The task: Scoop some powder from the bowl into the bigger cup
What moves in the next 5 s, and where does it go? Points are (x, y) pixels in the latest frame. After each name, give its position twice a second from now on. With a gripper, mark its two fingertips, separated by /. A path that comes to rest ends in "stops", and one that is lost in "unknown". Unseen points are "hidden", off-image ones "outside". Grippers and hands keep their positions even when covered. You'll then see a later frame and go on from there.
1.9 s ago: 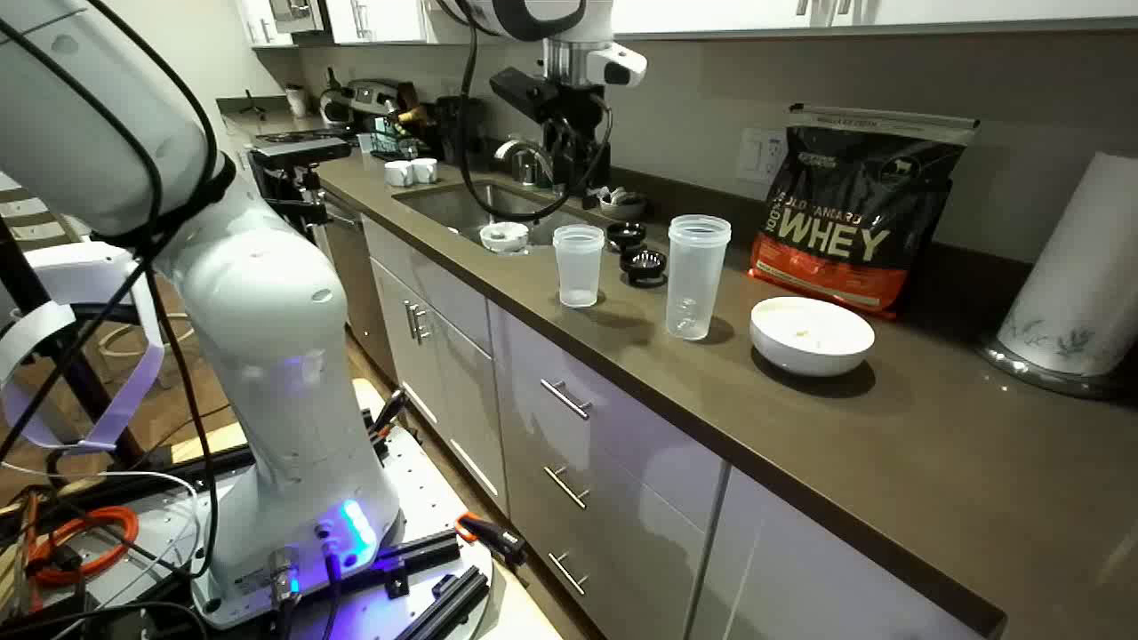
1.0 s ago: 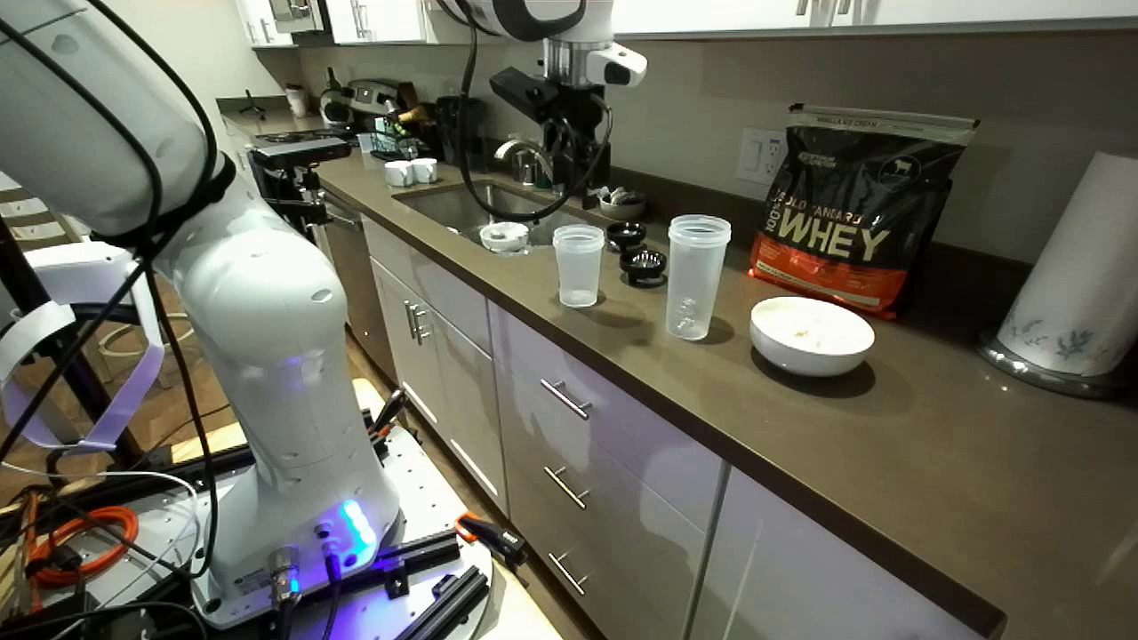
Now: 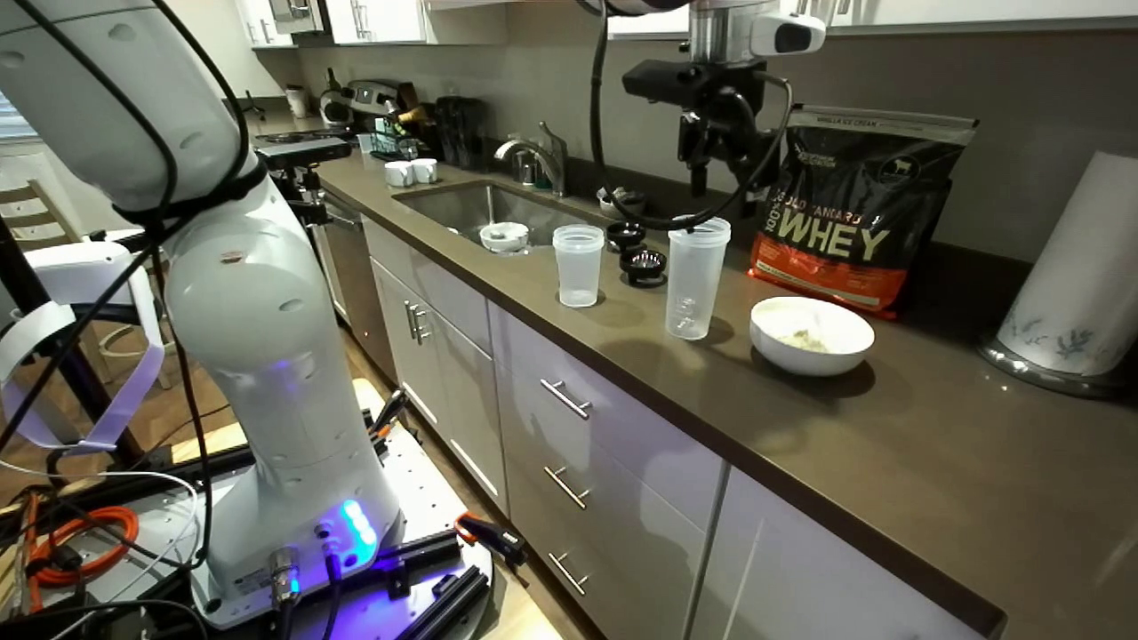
gripper: (744, 218)/(700, 198) (802, 245)/(743, 235) (814, 247)/(752, 239) (811, 252)/(748, 245) (822, 274)/(753, 269) (835, 310)/(766, 305) (827, 324)/(791, 322) (830, 322)/(790, 320) (824, 325)/(808, 324) stops

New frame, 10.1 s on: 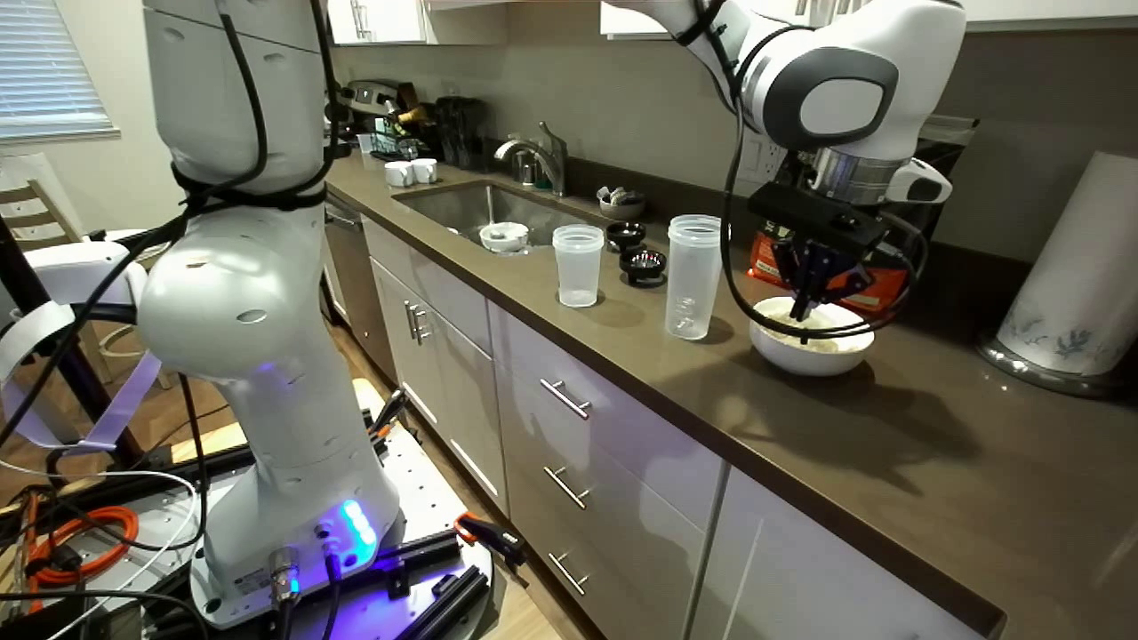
translucent plastic scoop: (811, 327) (817, 323) (823, 314) (820, 295) (808, 266) (798, 239) (787, 212) (774, 193) (759, 186) (750, 185) (739, 187)
gripper: (800, 319)/(798, 318) (804, 316)/(802, 315) (812, 305)/(810, 304) (804, 288)/(802, 287) (795, 256)/(793, 255) (785, 229)/(783, 228) (775, 200)/(773, 199) (766, 179)/(764, 178) (741, 176)/(739, 175) (737, 176)/(735, 175) (727, 176)/(725, 175)

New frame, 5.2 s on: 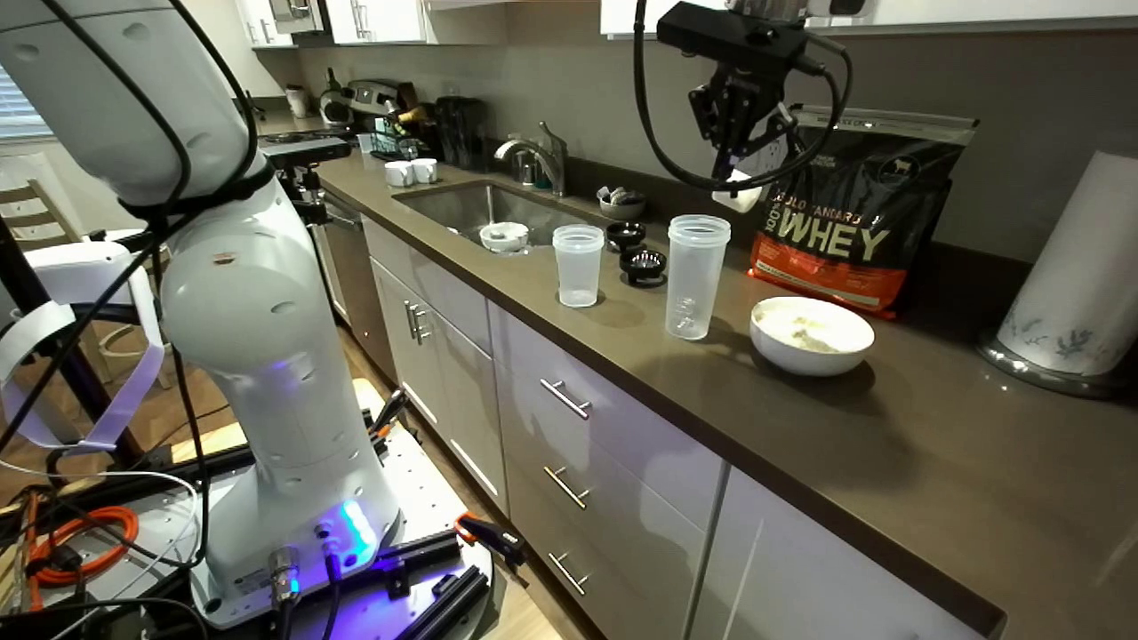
translucent plastic scoop: (734, 188) (727, 193) (720, 198) (713, 203) (716, 206) (726, 209) (735, 207) (736, 204) (730, 201) stops
gripper: (723, 180)/(721, 179) (714, 194)/(712, 193) (707, 200)/(705, 199) (702, 191)/(700, 191) (705, 198)/(703, 197) (715, 203)/(713, 202) (725, 201)/(723, 200) (725, 198)/(723, 197) (723, 192)/(721, 192) (712, 191)/(710, 191) (711, 192)/(709, 192)

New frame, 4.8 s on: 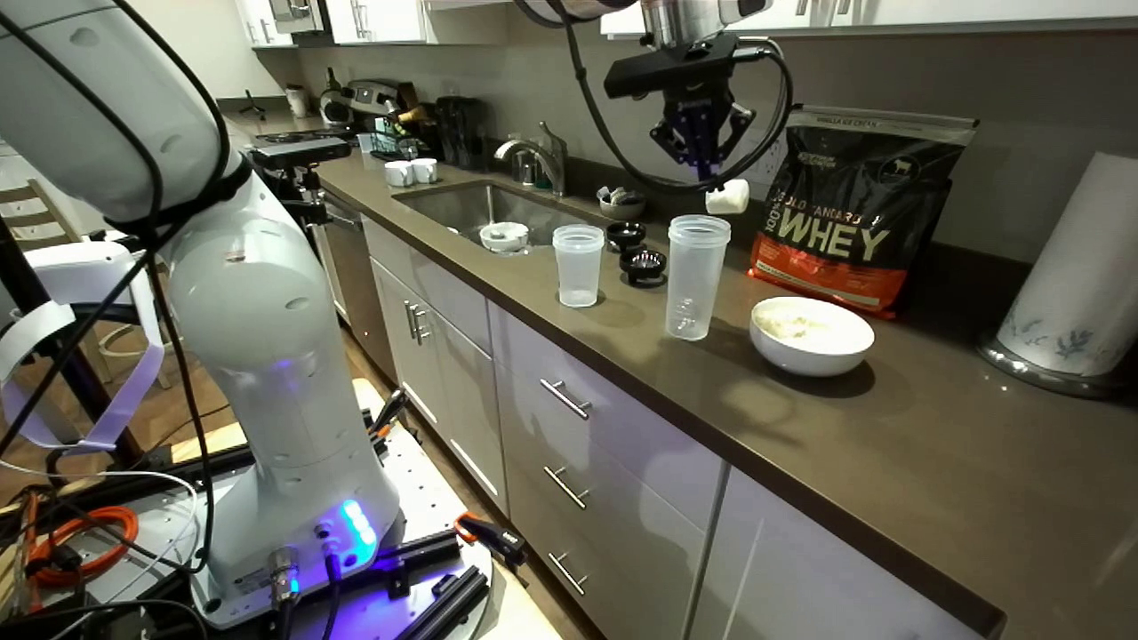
gripper: (711, 190)/(709, 190) (711, 195)/(709, 195) (710, 192)/(708, 192) (698, 190)/(696, 190) (696, 191)/(694, 192) stops

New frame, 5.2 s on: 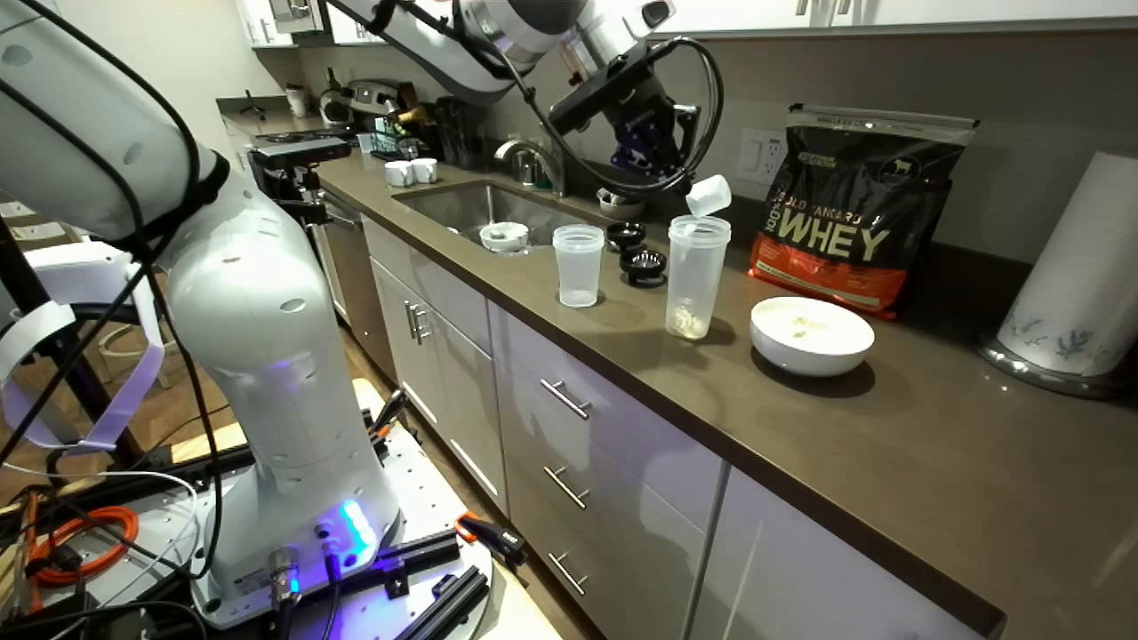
translucent plastic scoop: (704, 194) (704, 194) (705, 199) (709, 206) (716, 199) (737, 200) (766, 224) (783, 252) (793, 279) (798, 296) (802, 304)
gripper: (688, 193)/(686, 193) (688, 193)/(686, 194) (688, 196)/(686, 197) (688, 207)/(686, 208) (693, 195)/(691, 196) (716, 199)/(714, 199) (747, 221)/(745, 222) (764, 248)/(762, 248) (773, 277)/(771, 277) (778, 292)/(776, 292) (784, 297)/(782, 297)

